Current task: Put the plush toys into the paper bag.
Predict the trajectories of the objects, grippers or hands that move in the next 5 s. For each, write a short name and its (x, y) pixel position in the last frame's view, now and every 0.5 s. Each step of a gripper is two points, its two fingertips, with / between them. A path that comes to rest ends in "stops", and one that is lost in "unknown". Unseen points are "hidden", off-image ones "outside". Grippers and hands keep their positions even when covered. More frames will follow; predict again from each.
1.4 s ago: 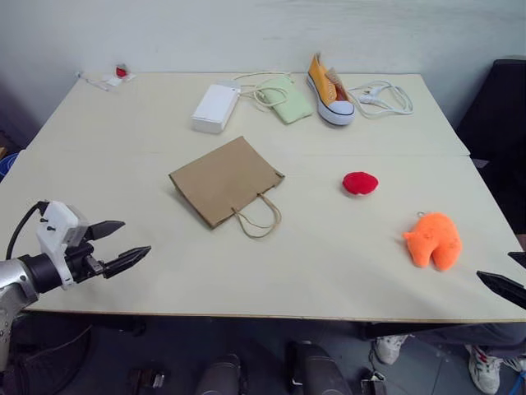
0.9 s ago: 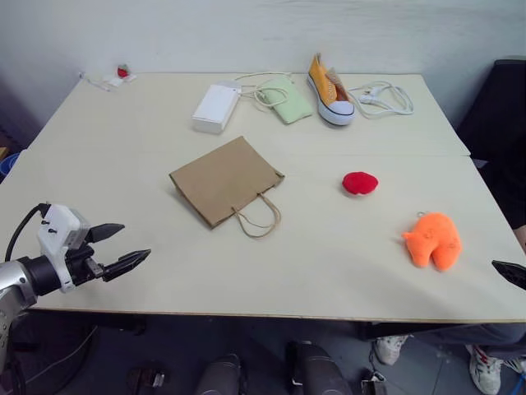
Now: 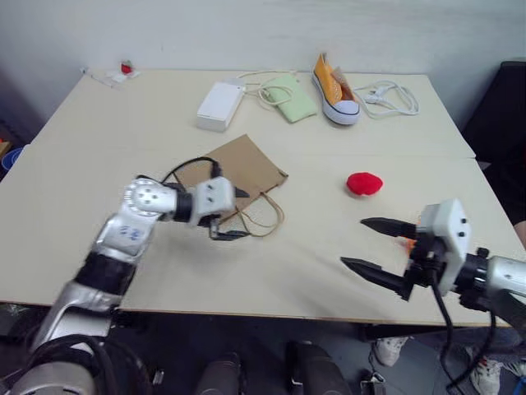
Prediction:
brown paper bag: (231, 180) (232, 181) (234, 181) (241, 196) (248, 209) (250, 200) (252, 198) (252, 199) (253, 199) (249, 198) (246, 194)
orange plush toy: (436, 241) (437, 241) (438, 240) (437, 239) (433, 238) (435, 239) (437, 240) (435, 239) (432, 235) (315, 208) (270, 203)
left gripper: (250, 196)/(250, 234) (258, 197)/(259, 221) (267, 199)/(268, 208) (277, 187)/(279, 189) (290, 183)/(292, 186) (251, 123)/(253, 126) (262, 134)/(264, 137) (275, 149)/(277, 152) (278, 153)/(279, 156) (279, 153)/(281, 156) (286, 163)/(288, 166)
right gripper: (360, 221)/(340, 258) (349, 219)/(328, 254) (339, 217)/(316, 249) (311, 211)/(297, 231) (265, 207)/(264, 211) (273, 220)/(272, 224) (376, 210)/(369, 214) (424, 223)/(417, 227) (422, 235)/(416, 239) (312, 214)/(306, 218) (266, 207)/(261, 211)

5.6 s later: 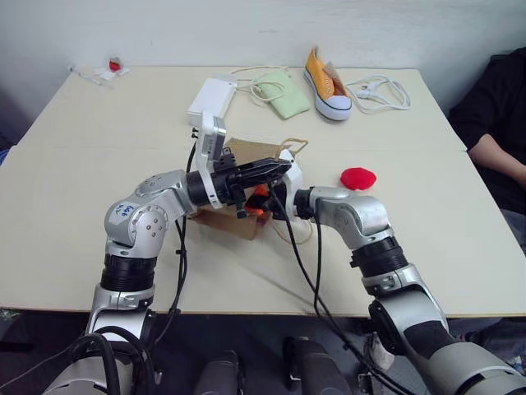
brown paper bag: (245, 188) (240, 197) (236, 196) (235, 195) (235, 197) (232, 201) (231, 200) (234, 202) (232, 202) (247, 202) (292, 181)
orange plush toy: (257, 200) (258, 200) (253, 199) (254, 197) (256, 200) (255, 204) (256, 204) (258, 203) (256, 202) (267, 199) (300, 169)
red plush toy: (358, 179) (360, 180) (361, 180) (357, 178) (282, 188) hidden hidden hidden hidden (254, 208) (287, 185)
left gripper: (290, 162)/(292, 165) (268, 140)/(270, 144) (251, 136)/(252, 138) (259, 135)/(261, 137) (265, 150)/(267, 153) (272, 152)/(274, 156) (269, 148)/(270, 151) (258, 144)/(260, 147) (260, 142)/(261, 145) (261, 138)/(262, 141) (290, 128)/(292, 132)
right gripper: (251, 195)/(247, 200) (288, 179)/(263, 209) (375, 181)/(347, 193) (349, 170)/(342, 175) (284, 184)/(277, 192) (251, 189)/(248, 196) (250, 189)/(247, 207) (320, 200)/(300, 212) (302, 223)/(300, 225) (313, 203)/(311, 206) (330, 155)/(329, 158)

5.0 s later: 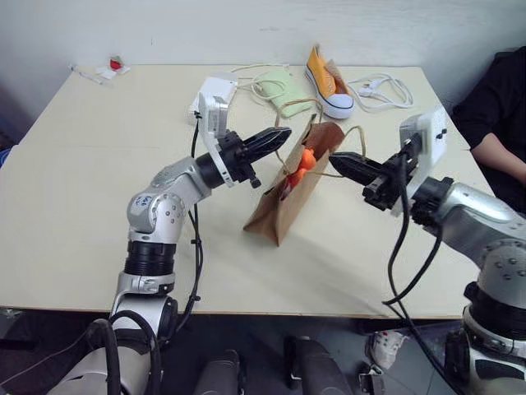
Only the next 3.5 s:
brown paper bag: (292, 181) (292, 181) (295, 182) (300, 182) (310, 186) (328, 211) (320, 223) (315, 221)
orange plush toy: (300, 169) (301, 169) (304, 170) (307, 169) (313, 166) hidden hidden hidden
left gripper: (290, 128)/(292, 132) (283, 145)/(291, 159) (273, 169)/(289, 195) (273, 181)/(291, 211) (279, 187)/(290, 199) (286, 204)/(289, 207) (246, 207)/(246, 223) (187, 193)/(184, 229)
right gripper: (330, 155)/(329, 158) (324, 163)/(320, 169) (315, 188)/(308, 197) (300, 206)/(297, 211) (317, 220)/(314, 225) (401, 240)/(388, 264) (432, 225)/(415, 265) (439, 213)/(429, 250)

